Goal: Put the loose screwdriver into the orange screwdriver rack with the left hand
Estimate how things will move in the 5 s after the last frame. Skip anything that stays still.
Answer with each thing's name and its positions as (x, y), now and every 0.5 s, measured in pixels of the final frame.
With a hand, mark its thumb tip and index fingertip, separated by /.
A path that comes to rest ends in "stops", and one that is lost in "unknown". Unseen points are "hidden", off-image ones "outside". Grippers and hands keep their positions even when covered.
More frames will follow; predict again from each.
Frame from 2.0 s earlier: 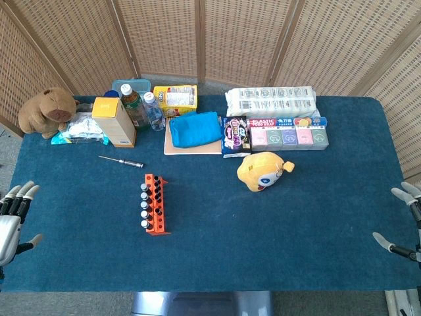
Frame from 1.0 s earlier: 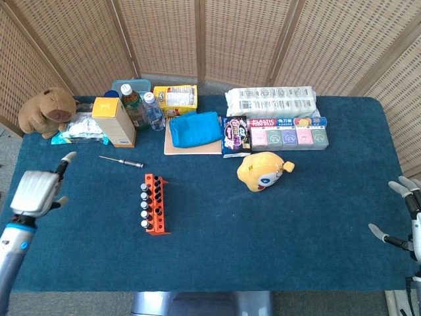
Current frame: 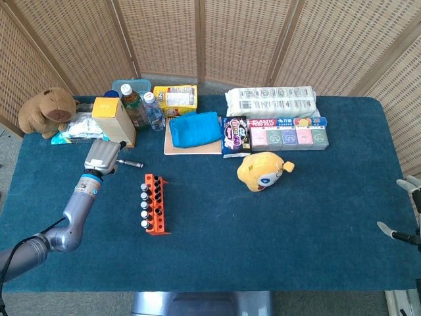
black and silver screwdriver: (125, 162) (125, 162) (125, 162) (125, 162) (125, 162) (125, 161) (130, 159) (131, 158) (126, 159) (120, 163) (120, 172)
left robot hand: (116, 167)/(125, 144) (125, 167)/(134, 152) (133, 167)/(141, 155) (138, 167)/(145, 156) (139, 166)/(145, 158) (139, 165)/(144, 161) (138, 164)/(143, 160) (131, 161)/(136, 156) (119, 158)/(123, 153) (111, 162)/(115, 157) (110, 169)/(114, 165)

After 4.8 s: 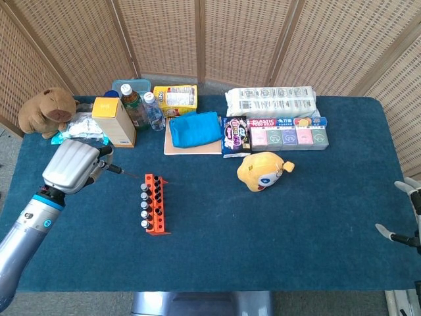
black and silver screwdriver: (115, 169) (126, 176) (130, 176) (130, 177) (129, 178) (131, 179) (135, 179) (140, 179) (145, 178) (147, 180) (147, 182)
left robot hand: (105, 167)/(109, 161) (117, 173)/(122, 171) (121, 174)/(126, 171) (121, 174)/(126, 172) (120, 175)/(124, 172) (123, 176)/(127, 174) (127, 176)/(131, 174) (134, 176)/(139, 172) (141, 175)/(147, 171) (144, 178)/(149, 174) (144, 180)/(149, 176)
right robot hand: (376, 224)/(395, 183) (375, 224)/(394, 183) (377, 224)/(397, 182) (378, 224)/(398, 182) (378, 224)/(399, 182) (379, 224)/(399, 182) (380, 224)/(400, 182) (381, 224)/(401, 182) stops

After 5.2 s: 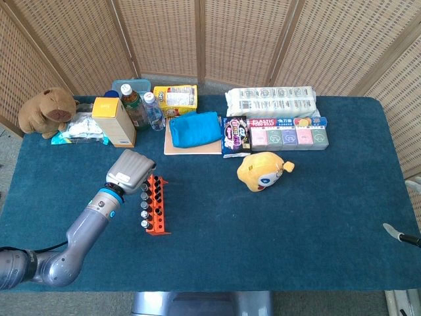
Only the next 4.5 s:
left robot hand: (143, 180)/(149, 176) (143, 180)/(149, 176) (143, 180)/(148, 175) (140, 184)/(152, 170) (139, 188)/(156, 168) (137, 194)/(157, 175) (137, 196)/(155, 178) (137, 196)/(152, 178) (134, 192)/(147, 176) (119, 190)/(141, 154)

